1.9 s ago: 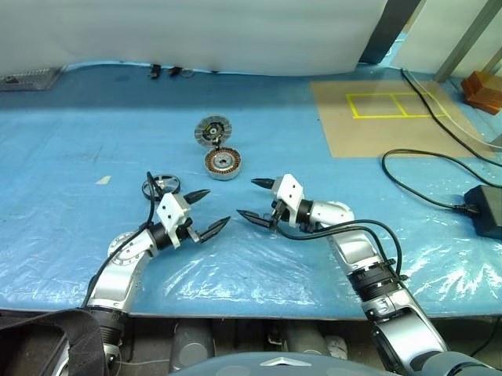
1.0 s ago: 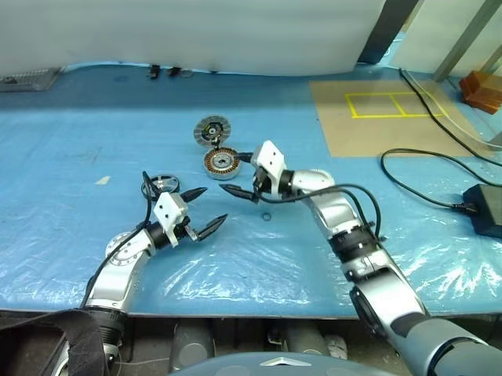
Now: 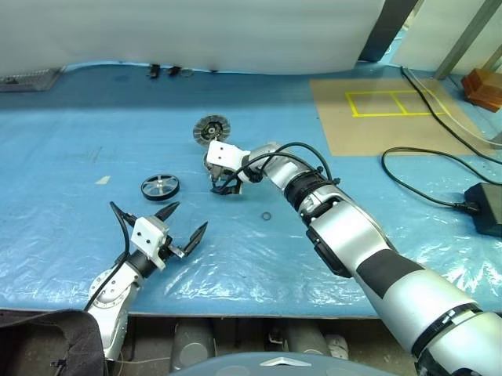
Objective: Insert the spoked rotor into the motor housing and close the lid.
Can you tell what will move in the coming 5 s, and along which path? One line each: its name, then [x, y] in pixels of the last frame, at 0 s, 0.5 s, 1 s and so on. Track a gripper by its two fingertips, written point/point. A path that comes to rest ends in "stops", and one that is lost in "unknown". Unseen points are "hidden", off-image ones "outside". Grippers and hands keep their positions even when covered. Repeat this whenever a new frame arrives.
motor housing with copper coils: [222, 163] [222, 163] [222, 163] [222, 165] [213, 182] [210, 205] [212, 209] stops
round metal motor lid: [213, 131] [213, 131] [213, 131] [211, 133] [197, 152] [196, 172] [197, 176] stops
small ring washer: [267, 216] [267, 216] [267, 216] [267, 216] [267, 216] [267, 218] hidden [267, 219] [252, 214] [234, 209] [220, 206]
left gripper: [180, 202]/[208, 222] [180, 196]/[209, 216] [180, 197]/[209, 218] [182, 197]/[209, 218] [181, 199]/[208, 220] [180, 201]/[207, 224] [183, 203]/[208, 227] [184, 207]/[208, 233] [181, 209]/[205, 235] [178, 211]/[202, 235] [176, 212]/[200, 236]
right gripper: [213, 161]/[211, 190] [217, 156]/[217, 183] [215, 160]/[215, 186] [216, 161]/[215, 182] [208, 174]/[210, 195] [210, 197]/[209, 221] [224, 189]/[217, 222] [261, 203]/[250, 231] [255, 205]/[246, 226] [236, 202]/[231, 215] [222, 201]/[220, 208]

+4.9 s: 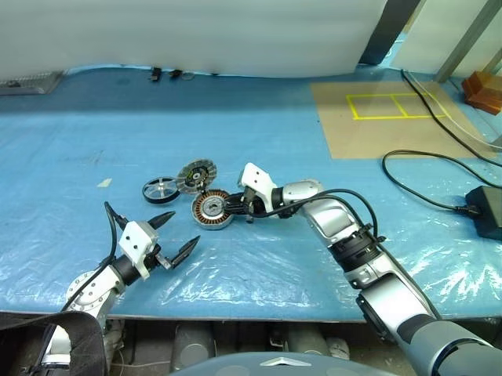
small ring washer: [222, 206] [211, 207] [212, 207] [213, 208] [211, 209] [211, 209] [212, 209] [213, 208] [215, 207] stops
left gripper: [176, 211]/[200, 236] [175, 212]/[201, 236] [175, 211]/[201, 235] [176, 209]/[202, 233] [176, 209]/[202, 233] [168, 189]/[191, 213] [155, 156]/[172, 181] [156, 159]/[165, 177] [163, 159]/[166, 175] [168, 165]/[167, 183] [171, 174]/[168, 192]
right gripper: [224, 201]/[223, 208] [211, 204]/[209, 208] [211, 199]/[209, 210] [210, 193]/[208, 210] [207, 201]/[206, 209] [214, 202]/[214, 206] [227, 199]/[227, 202] [236, 197]/[236, 200] stops

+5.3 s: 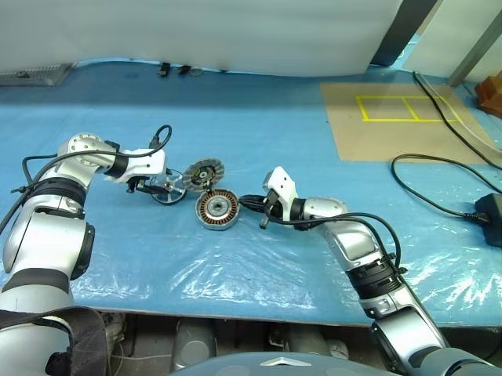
spoked rotor: [168, 187] [166, 188] [165, 188] [164, 195] [173, 199] [197, 197] [206, 199] [206, 203] [207, 202] [208, 201] [215, 200]
left gripper: [172, 174]/[169, 192] [169, 179]/[165, 198] [168, 179]/[165, 196] [164, 186]/[161, 201] [170, 191]/[169, 206] [193, 189]/[195, 204] [201, 191]/[204, 206] [202, 195]/[205, 210] [202, 194]/[206, 208] [203, 193]/[206, 207] [201, 188]/[207, 216]
right gripper: [238, 198]/[238, 201] [238, 198]/[238, 201] [240, 198]/[240, 201] [241, 200]/[241, 203] [245, 206]/[245, 209] [253, 214]/[253, 217] [256, 215]/[256, 218] [257, 214]/[257, 217] stops

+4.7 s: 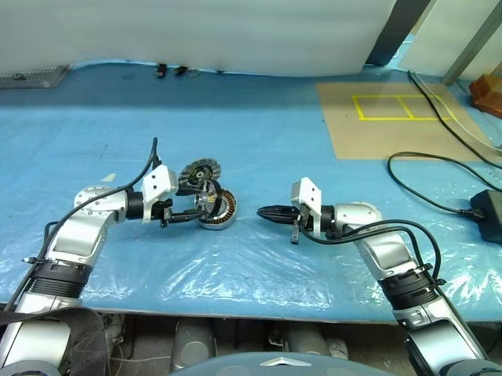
spoked rotor: [209, 200] [219, 200] [221, 199] [218, 201] [218, 201] [217, 201] [215, 199] [217, 201] [211, 205] stops
left gripper: [202, 190]/[204, 213] [201, 186]/[209, 218] [204, 184]/[206, 200] [191, 193]/[193, 196] [188, 198]/[190, 201] [188, 200]/[190, 203] [188, 202]/[190, 205] [184, 201]/[185, 204] stops
right gripper: [257, 210]/[257, 213] [256, 211]/[256, 214] [255, 211]/[255, 215] [231, 178]/[231, 180] [227, 171]/[213, 186] [223, 183]/[215, 191] [219, 190]/[217, 193] [220, 192]/[218, 196] [212, 196]/[211, 203] stops

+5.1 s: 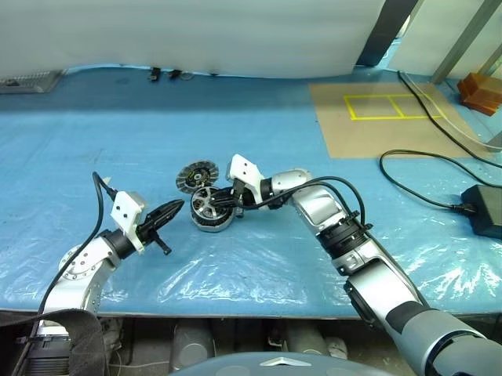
round metal motor lid: [198, 176] [199, 176] [200, 176] [200, 178] [200, 178] [200, 179] [203, 177] [206, 178] [214, 196] [217, 209] [213, 210]
left gripper: [183, 199]/[184, 202] [184, 205]/[185, 207] [185, 210]/[186, 213] [184, 209]/[186, 212] [184, 205]/[186, 208] [184, 201]/[186, 203] [178, 184]/[180, 186] [199, 165]/[200, 168] [220, 180]/[221, 183] [218, 199]/[219, 202] [195, 212]/[197, 215]
right gripper: [211, 195]/[209, 203] [212, 197]/[211, 205] [213, 200]/[212, 207] [213, 201]/[209, 213] [210, 204]/[208, 211] [208, 206]/[207, 210] [224, 197]/[224, 201] [240, 199]/[240, 202] [252, 199]/[252, 202] [242, 189]/[239, 198] [220, 188]/[211, 210]

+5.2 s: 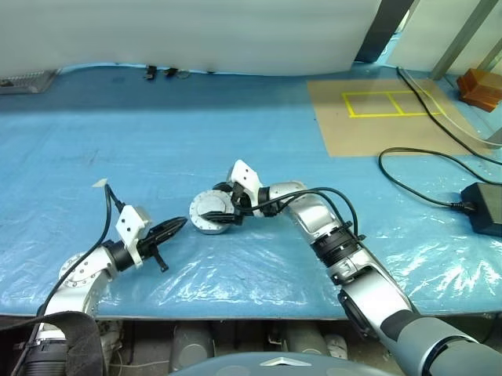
left gripper: [186, 217]/[187, 220] [183, 218]/[184, 221] [182, 218]/[184, 221] [181, 219]/[182, 221] [181, 217]/[183, 219] [182, 214]/[184, 216] [185, 211]/[186, 214] [189, 208]/[190, 211] [197, 204]/[198, 206] stops
right gripper: [212, 188]/[200, 215] [208, 186]/[199, 216] [209, 189]/[201, 220] [206, 192]/[201, 218] [207, 191]/[202, 216] [206, 189]/[200, 214] [206, 189]/[201, 214] [207, 189]/[202, 215] [202, 193]/[195, 218] stops

